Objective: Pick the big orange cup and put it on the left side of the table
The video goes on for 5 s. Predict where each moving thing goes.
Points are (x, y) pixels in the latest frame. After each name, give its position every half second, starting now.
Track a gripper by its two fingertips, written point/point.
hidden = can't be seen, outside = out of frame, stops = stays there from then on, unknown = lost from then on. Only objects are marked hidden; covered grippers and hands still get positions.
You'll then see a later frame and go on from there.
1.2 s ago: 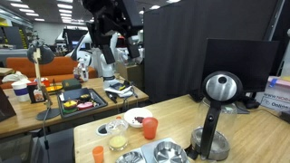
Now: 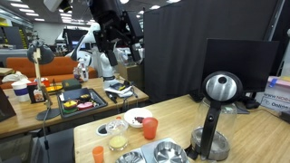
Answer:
gripper: (138, 60)/(116, 65) (140, 61)/(119, 65) (136, 65)/(117, 66) (144, 84)/(132, 77) (146, 84)/(135, 77) (155, 87)/(147, 79) (168, 109)/(163, 97) (162, 115)/(158, 104) (161, 123)/(157, 112) (155, 132)/(153, 121) (152, 135)/(150, 123)

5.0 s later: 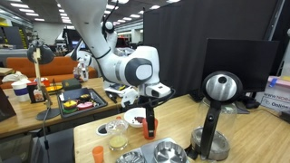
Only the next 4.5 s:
big orange cup: (150, 128) (150, 128) (150, 128) (157, 113) (165, 108) (173, 130) (179, 149) hidden hidden hidden
gripper: (152, 135)/(150, 123) (152, 132)/(150, 123) (152, 131)/(151, 128) (157, 117)/(157, 116) (166, 106)/(166, 106) (171, 128)/(171, 126) outside outside outside outside

